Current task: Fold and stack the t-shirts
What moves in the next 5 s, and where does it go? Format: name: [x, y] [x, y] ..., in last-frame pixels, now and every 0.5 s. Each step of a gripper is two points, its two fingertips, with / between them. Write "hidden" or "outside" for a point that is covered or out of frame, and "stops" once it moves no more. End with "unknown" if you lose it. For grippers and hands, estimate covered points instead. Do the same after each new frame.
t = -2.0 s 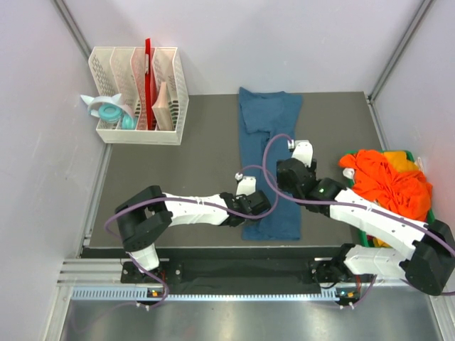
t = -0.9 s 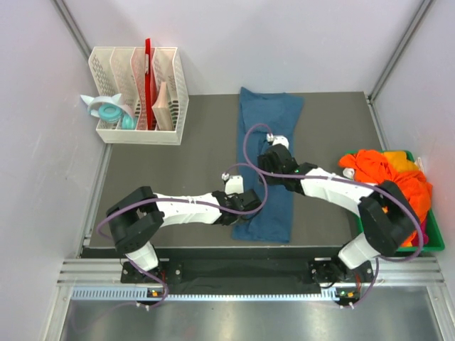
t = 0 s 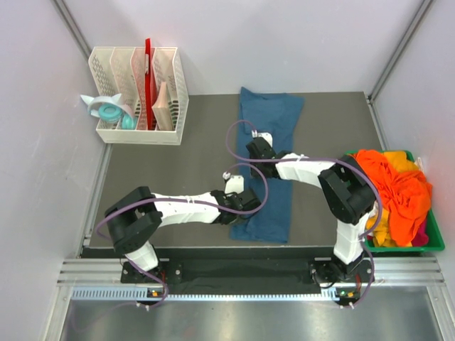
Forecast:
blue t-shirt: [266, 163] [265, 163] [265, 163] [265, 163] [266, 163] [266, 163] [266, 163] [266, 164] [265, 172] [266, 169] [267, 151]
robot's left gripper: [235, 218]/[235, 218] [233, 215]/[233, 215] [226, 216]/[234, 216] [233, 208]/[244, 209] [224, 218]/[234, 218] [229, 227]/[233, 227] [233, 229]/[233, 229] [236, 233]/[236, 233] [235, 242]/[235, 242] [236, 232]/[236, 232] [232, 190]/[232, 190]
robot's right gripper: [255, 174]/[262, 173] [261, 172]/[266, 172] [255, 171]/[273, 171] [258, 163]/[279, 163] [276, 205]/[297, 205] [276, 218]/[296, 219] [275, 233]/[292, 233] [284, 236]/[287, 236] [287, 244]/[287, 244] [289, 231]/[289, 231] [301, 190]/[301, 190]

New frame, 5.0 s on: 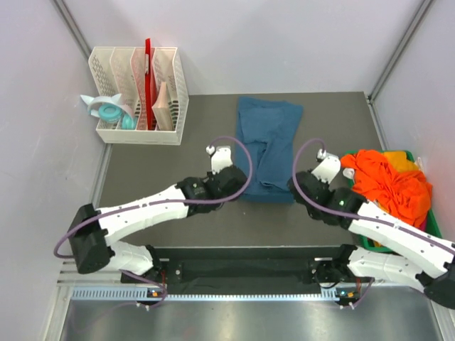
robot's left gripper: [232, 187]/[232, 187] [237, 155]/[237, 155] [236, 153]/[236, 153] [239, 149]/[239, 149] [232, 139]/[240, 138] [234, 153]/[242, 152] [240, 166]/[242, 166] [242, 175]/[244, 174] [235, 166]/[241, 166] [228, 177]/[234, 177] [227, 184]/[236, 183]
robot's right gripper: [301, 187]/[301, 188] [296, 162]/[297, 162] [291, 163]/[291, 163] [291, 159]/[291, 159] [281, 143]/[297, 147] [265, 152]/[280, 154] [271, 160]/[272, 160] [267, 135]/[269, 136] [278, 120]/[290, 122] [289, 179]/[302, 181] [282, 185]/[299, 188]

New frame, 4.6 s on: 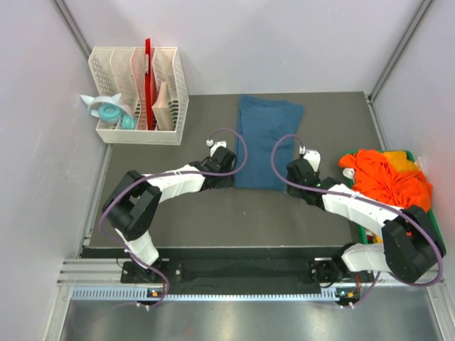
blue t-shirt: [266, 143] [266, 143] [266, 143] [266, 143] [261, 154] [259, 178] [260, 188] [261, 173] [262, 167] [261, 163] [261, 162]
robot's left gripper: [226, 183]/[232, 182] [228, 182]/[238, 181] [234, 177]/[243, 176] [239, 180]/[240, 180] [238, 188]/[238, 188] [232, 224]/[232, 224] [235, 233]/[235, 233] [234, 194]/[234, 194] [234, 161]/[234, 161] [237, 144]/[237, 144] [232, 145]/[238, 145]
robot's right gripper: [289, 187]/[302, 189] [282, 187]/[298, 190] [280, 185]/[295, 187] [283, 184]/[289, 185] [283, 193]/[284, 193] [283, 229]/[283, 229] [283, 230]/[284, 230] [291, 188]/[291, 188] [289, 161]/[290, 161] [288, 141]/[288, 141] [279, 145]/[292, 147]

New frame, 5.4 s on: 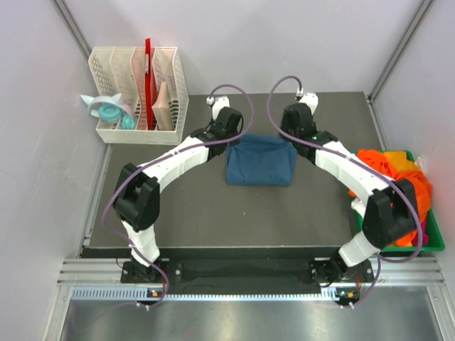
robot's left gripper: [229, 138]/[235, 137] [249, 176]/[250, 175] [249, 179]/[250, 178] [249, 172]/[252, 172] [249, 182]/[251, 181] [249, 182]/[250, 182] [243, 181]/[247, 181] [223, 159]/[228, 158] [219, 161]/[225, 159] [242, 143]/[248, 141] [241, 165]/[245, 164]
robot's right gripper: [283, 129]/[292, 131] [278, 168]/[279, 168] [279, 175]/[280, 175] [273, 141]/[275, 141] [265, 149]/[266, 150] [266, 139]/[267, 139] [270, 127]/[277, 129] [262, 151]/[262, 151] [266, 171]/[267, 171] stops

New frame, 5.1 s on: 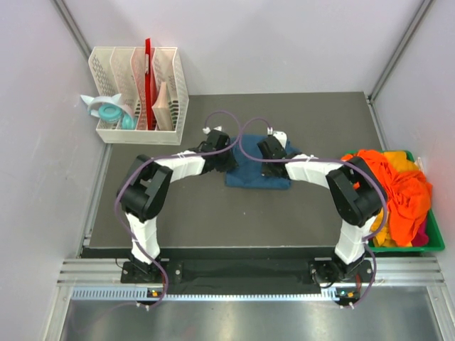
blue t-shirt: [259, 162] [259, 162] [259, 162] [259, 162] [259, 162] [260, 162] [260, 163] [257, 169] [233, 186] [204, 189] [178, 197]
robot's left gripper: [233, 167]/[237, 165] [214, 171]/[219, 169] [214, 166]/[231, 159] [223, 163]/[240, 158] [225, 161]/[240, 157] [227, 160]/[234, 159] [233, 162]/[233, 162] [228, 173]/[228, 173] [203, 183]/[203, 183] [174, 179]/[174, 179] [146, 191]/[146, 191]
robot's right gripper: [267, 171]/[268, 171] [267, 171]/[267, 171] [267, 171]/[267, 171] [267, 171]/[267, 171] [267, 171]/[267, 171] [267, 171]/[268, 171] [267, 171]/[268, 171] [261, 170]/[274, 171] [269, 160]/[283, 162] [273, 171]/[286, 172] [270, 176]/[283, 177]

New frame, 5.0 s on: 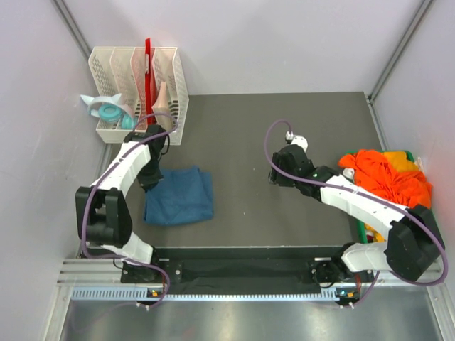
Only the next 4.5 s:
blue t-shirt: [178, 197] [166, 193] [153, 191] [146, 190] [145, 189] [145, 191] [142, 190] stops
robot's left gripper: [147, 191]/[147, 191] [133, 188]/[133, 188] [118, 188]/[118, 188] [116, 189]/[116, 189] [116, 186]/[116, 186] [115, 195]/[115, 195] [112, 190]/[112, 190] [105, 193]/[117, 187] [116, 177]/[136, 164] [197, 189]/[222, 188]
robot's right gripper: [270, 176]/[283, 177] [272, 181]/[285, 182] [274, 186]/[288, 186] [276, 189]/[289, 189] [276, 191]/[290, 192] [274, 191]/[287, 192] [275, 191]/[288, 192] [275, 192]/[288, 192] [271, 194]/[283, 195] [277, 189]/[291, 189]

